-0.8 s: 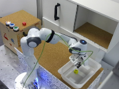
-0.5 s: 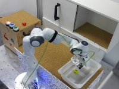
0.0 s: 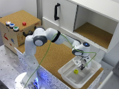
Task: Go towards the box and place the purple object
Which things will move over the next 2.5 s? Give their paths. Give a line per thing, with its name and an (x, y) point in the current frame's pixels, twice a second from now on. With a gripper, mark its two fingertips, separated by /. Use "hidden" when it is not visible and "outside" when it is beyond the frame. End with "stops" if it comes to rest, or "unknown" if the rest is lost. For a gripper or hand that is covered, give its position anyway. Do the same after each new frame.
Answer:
gripper: (85, 66)/(83, 64) (85, 66)/(83, 64) (85, 64)/(81, 59) (80, 56)/(74, 51) (73, 49)/(67, 45) (71, 48)/(66, 44)

